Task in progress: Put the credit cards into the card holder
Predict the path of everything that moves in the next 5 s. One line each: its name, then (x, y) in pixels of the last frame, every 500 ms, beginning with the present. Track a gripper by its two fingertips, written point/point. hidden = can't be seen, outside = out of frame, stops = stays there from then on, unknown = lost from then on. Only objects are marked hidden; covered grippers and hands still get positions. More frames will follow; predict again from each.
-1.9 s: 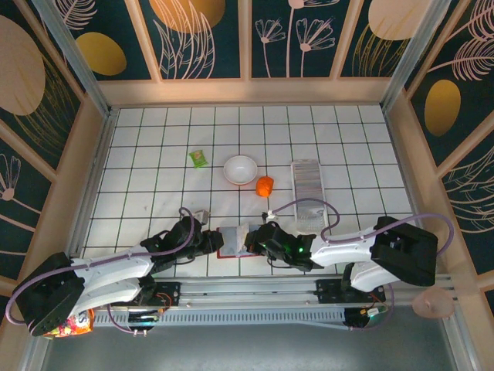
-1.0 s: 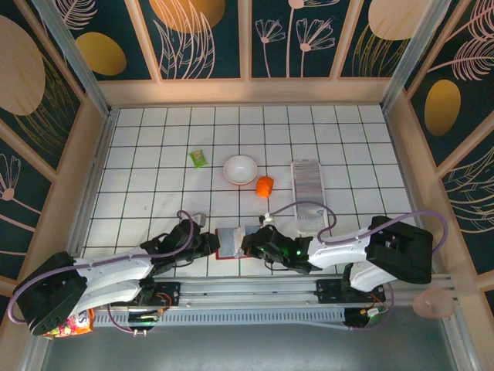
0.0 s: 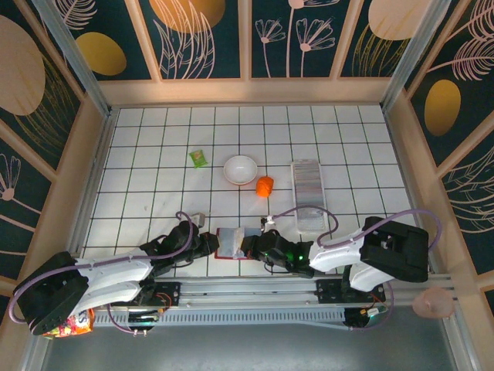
white credit card: (239, 243) (238, 242) (236, 243) (234, 243) (233, 244) (231, 244) (227, 245) stops
robot's right gripper: (242, 243)/(242, 243) (241, 243)/(241, 243) (236, 241)/(244, 244) (237, 243)/(246, 244) (238, 241)/(253, 244) (241, 242)/(248, 243) (234, 242)/(239, 242) (232, 242)/(234, 242) (231, 238)/(240, 238) (247, 244)/(258, 246) (243, 243)/(252, 245)

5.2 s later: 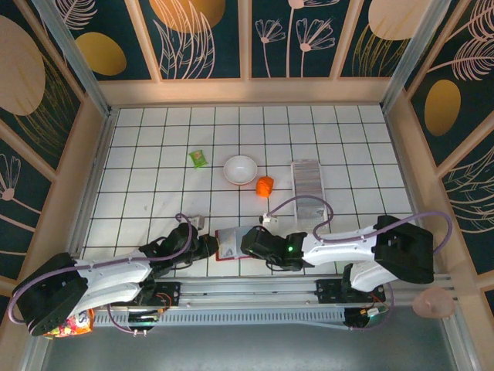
robot's left gripper: (217, 244)/(218, 243) (217, 244)/(218, 243) (217, 244)/(218, 243) (217, 244)/(218, 243) (210, 242)/(215, 241) (196, 240)/(205, 237) (200, 237)/(209, 235) (206, 236)/(212, 235) stops
robot's right gripper: (246, 242)/(258, 244) (245, 241)/(254, 243) (244, 243)/(249, 243) (248, 240)/(248, 240) (228, 245)/(234, 245) (215, 238)/(234, 238) (267, 200)/(280, 171) (314, 209)/(312, 182) (307, 213)/(302, 187) (306, 213)/(302, 198) (306, 209)/(303, 199)

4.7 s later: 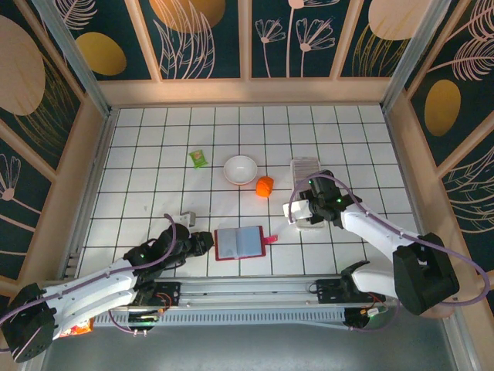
white credit card: hidden hidden hidden hidden hidden hidden (249, 237) (244, 239) (241, 240) stops
robot's left gripper: (208, 238)/(212, 237) (209, 239)/(212, 238) (210, 239)/(213, 238) (211, 239)/(214, 238) (211, 239)/(214, 239) (212, 239)/(215, 238) (216, 242)/(218, 241) stops
robot's right gripper: (306, 210)/(303, 199) (306, 208)/(304, 200) (306, 206)/(305, 202) (307, 206)/(307, 204) (302, 206)/(302, 206) (271, 200)/(271, 200) (245, 232)/(245, 232) (247, 235)/(247, 235) (244, 235)/(244, 235) stops

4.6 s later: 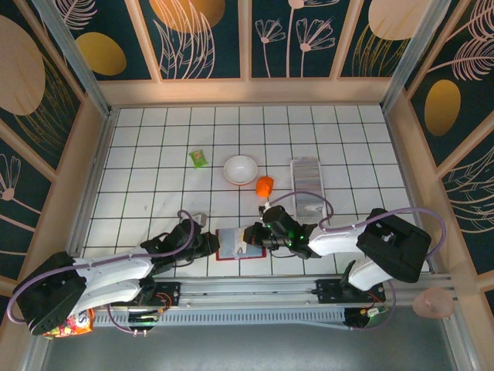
white credit card: (240, 241) (240, 243) (240, 244) (240, 246) (239, 245) (239, 245) (238, 244) (236, 244) (234, 244) (230, 245) (225, 244)
robot's right gripper: (243, 237)/(243, 237) (242, 238)/(242, 238) (243, 239)/(243, 239) (243, 241)/(243, 241) (244, 243)/(244, 243) (243, 241)/(243, 241) (242, 239)/(242, 239) (239, 240)/(239, 240) (237, 237)/(243, 239) (235, 238)/(236, 239) (231, 237)/(236, 238)

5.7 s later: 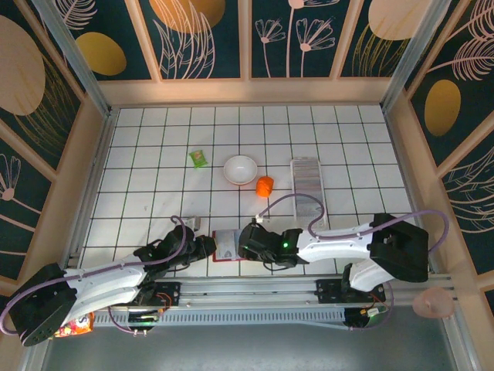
robot's left gripper: (214, 244)/(216, 243) (214, 244)/(216, 244) (210, 244)/(215, 242) (199, 238)/(203, 236) (188, 237)/(195, 234) (193, 238)/(200, 235) (200, 240)/(207, 238) (203, 239)/(208, 238) (212, 241)/(216, 240) (215, 245)/(218, 244) (192, 238)/(198, 235)
robot's right gripper: (243, 248)/(252, 249) (239, 247)/(250, 248) (233, 245)/(243, 246) (226, 245)/(235, 246) (210, 244)/(219, 245) (208, 234)/(218, 235) (237, 246)/(249, 249) (236, 247)/(247, 250) (230, 242)/(242, 245) (227, 242)/(239, 245) (214, 241)/(225, 244)

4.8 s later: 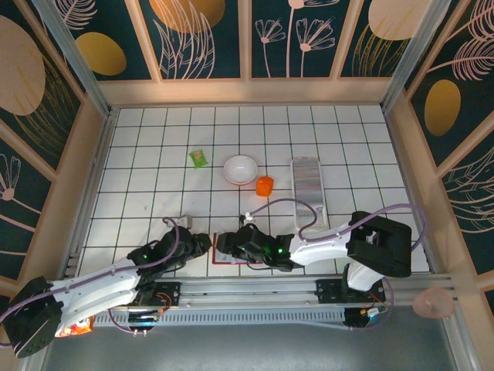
robot's left gripper: (204, 241)/(209, 239) (181, 236)/(190, 231) (189, 235)/(200, 231) (207, 239)/(218, 238) (210, 239)/(221, 238) stops
robot's right gripper: (219, 242)/(231, 245) (206, 240)/(217, 242) (215, 192)/(231, 186) (293, 210)/(297, 187) (312, 212)/(311, 190) (308, 211)/(305, 189) (307, 206)/(305, 193) (308, 204)/(306, 194) (308, 203)/(307, 197) (309, 202)/(309, 198) (312, 204)/(312, 204)

